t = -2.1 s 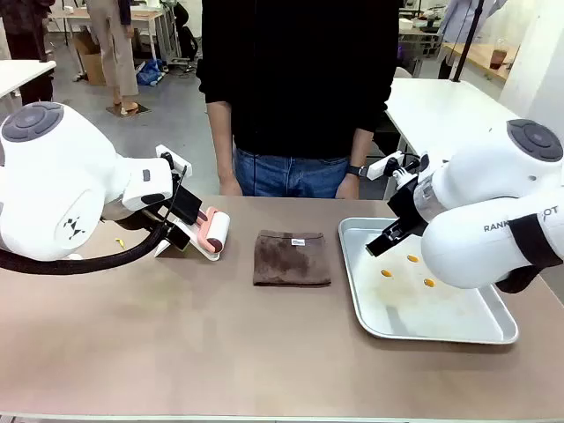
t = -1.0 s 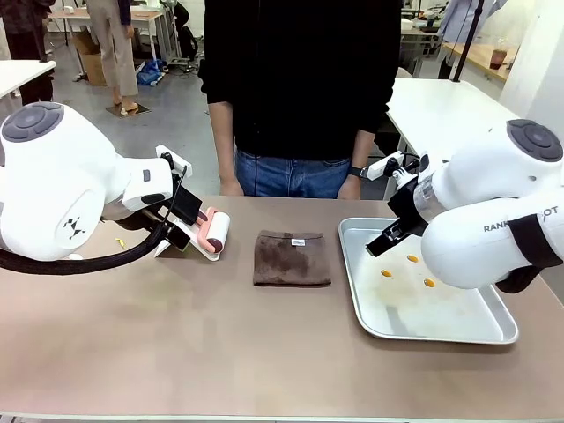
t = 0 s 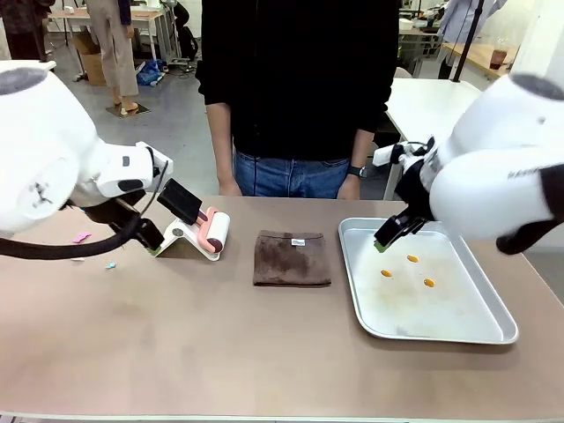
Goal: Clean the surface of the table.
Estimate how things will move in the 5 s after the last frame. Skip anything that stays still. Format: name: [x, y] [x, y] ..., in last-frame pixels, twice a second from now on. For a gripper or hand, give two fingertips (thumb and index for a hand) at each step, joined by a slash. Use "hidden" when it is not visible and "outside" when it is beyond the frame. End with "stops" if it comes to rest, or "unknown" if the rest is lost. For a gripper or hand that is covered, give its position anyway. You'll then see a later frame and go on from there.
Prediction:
robot's left gripper: [156, 253]/[124, 232] [131, 205]/[93, 201] [56, 169]/[42, 193] [3, 171]/[4, 207] [14, 154]/[16, 192] [22, 155]/[20, 192] [34, 155]/[29, 190] [104, 144]/[89, 172] [138, 156]/[117, 177] [143, 164]/[122, 183] [163, 174]/[141, 194]
robot's right gripper: [410, 231]/[378, 246] [442, 219]/[404, 219] [536, 200]/[518, 164] outside outside outside outside [482, 181]/[454, 152] [376, 224]/[336, 219] [374, 226]/[335, 222] [358, 232]/[320, 228]

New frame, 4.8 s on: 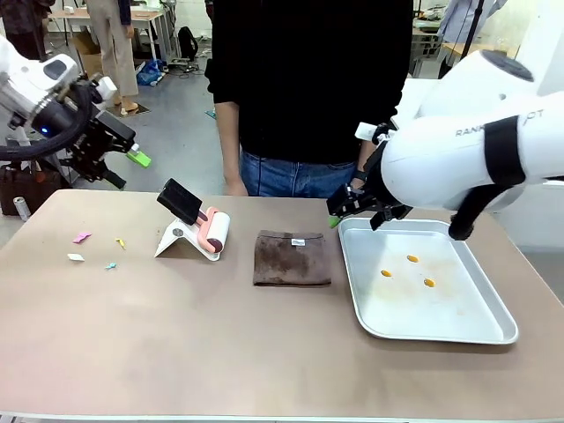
robot's left gripper: [148, 167]/[127, 187] [169, 176]/[145, 197] [181, 186]/[158, 209] [182, 189]/[160, 212] [181, 191]/[159, 214] [181, 191]/[159, 214] [180, 192]/[158, 215] [180, 192]/[158, 216] [180, 192]/[159, 216] [177, 196]/[166, 207] [181, 199]/[174, 206]
robot's right gripper: [370, 227]/[331, 223] [339, 245]/[300, 239] [323, 257]/[284, 252] [321, 255]/[283, 251] [332, 254]/[293, 253] [332, 253]/[294, 250] [332, 254]/[295, 250] [334, 258]/[297, 254] [334, 259]/[297, 256] [328, 261]/[301, 259] [314, 260]/[304, 259]

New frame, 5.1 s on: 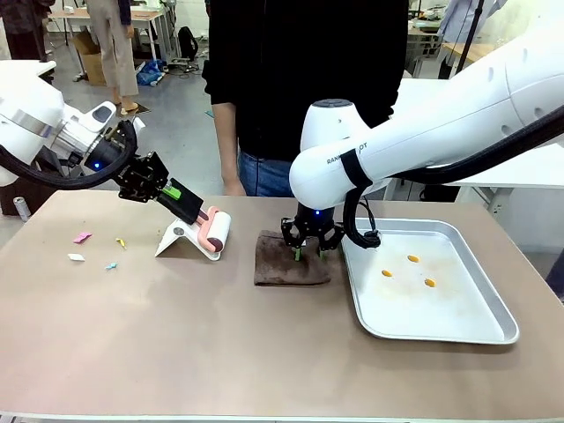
pink lint roller with black handle: [198, 217] [205, 207] [204, 198] [203, 189] [180, 165] [126, 119] [99, 132] [71, 145] [44, 158] stops
brown cloth: [292, 259] [292, 259] [294, 244] [296, 229] [323, 213] [384, 198] [426, 190] [468, 181] [509, 173] stops
hand on the right: outside outside outside outside [346, 203]/[352, 214] outside outside outside [340, 203]/[345, 214] [339, 203]/[343, 214] [332, 172]/[329, 182]
robot's left gripper: [181, 198]/[175, 204] [186, 191]/[182, 196] [187, 191]/[182, 196] [185, 177]/[183, 181] [161, 148]/[161, 157] [87, 109]/[88, 120] outside outside outside stops
robot's right gripper: [318, 260]/[298, 258] [307, 259]/[303, 259] [307, 259]/[303, 259] [303, 234]/[299, 233] [312, 189]/[311, 186] [405, 176]/[405, 172] [506, 148]/[508, 143] [529, 157]/[530, 152] stops

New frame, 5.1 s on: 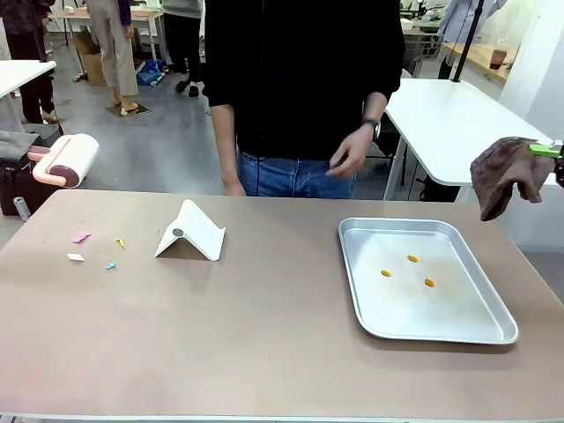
brown cloth: [509, 173] [509, 173] [509, 173] [495, 193] [482, 214] [476, 227] [470, 245] [459, 256] [449, 262] [439, 264] [424, 266]
hand on the left: [245, 203]/[240, 214] [247, 203]/[241, 214] [245, 203]/[240, 215] [245, 204]/[240, 215] [245, 204]/[239, 215] [244, 204]/[239, 215] [244, 204]/[239, 216] [243, 205]/[238, 216] [241, 205]/[235, 217] [234, 205]/[229, 216] [227, 205]/[222, 217]
hand on the right: [330, 165]/[326, 174] [364, 182]/[397, 208] [363, 181]/[396, 208] [363, 181]/[395, 208] [362, 182]/[393, 208] [362, 183]/[393, 209] [363, 184]/[394, 210] [363, 185]/[393, 211] [361, 185]/[392, 211] [355, 185]/[387, 211] [348, 189]/[372, 209]
robot's right gripper: [526, 157]/[528, 152] [526, 157]/[528, 152] [526, 157]/[528, 152] [512, 172]/[513, 167] [487, 205]/[484, 203] [485, 210]/[482, 209] [477, 232]/[473, 232] [462, 257]/[458, 257] [448, 258]/[444, 258] [436, 264]/[432, 263] [411, 267]/[408, 266]

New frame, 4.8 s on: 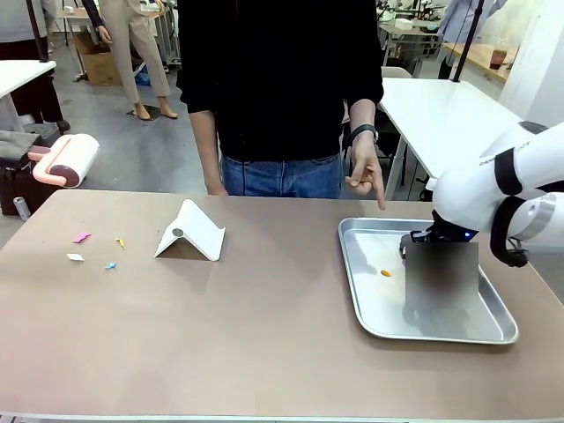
brown cloth: [432, 264] [412, 267] [393, 269] [388, 272] [397, 267] [419, 263] [430, 260] [430, 242] [434, 217] [461, 195] [488, 195]
hand on the left: [228, 204]/[223, 216] [225, 207]/[220, 218] [225, 212]/[220, 223] [228, 207]/[222, 218] [241, 205]/[236, 216] [260, 203]/[254, 214] stops
hand on the right: [351, 184]/[382, 210] [343, 195]/[356, 208] [344, 207]/[350, 218] [340, 205]/[346, 217] [344, 204]/[349, 216] [355, 204]/[359, 216] stops
robot's right gripper: [421, 266]/[418, 266] [396, 267]/[393, 265] [378, 267]/[375, 265] [374, 273]/[370, 273] [383, 268]/[380, 267] [409, 262]/[406, 261] [430, 253]/[427, 252] [431, 228]/[429, 226] [432, 201]/[430, 198] [477, 174]/[477, 169] [518, 176]/[519, 172]

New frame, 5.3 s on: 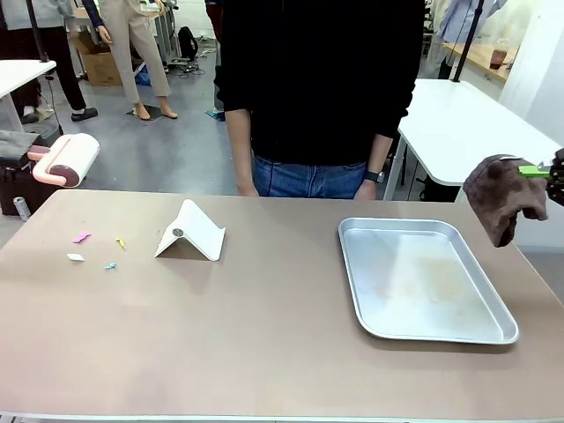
pink lint roller with black handle: [44, 158] [44, 158] [44, 158] [44, 158] [43, 164] [33, 200] [18, 235] [23, 236] [29, 237] [44, 235] [53, 234]
robot's left gripper: outside outside outside outside outside outside outside outside outside [8, 221]/[4, 228] [29, 221]/[24, 228]

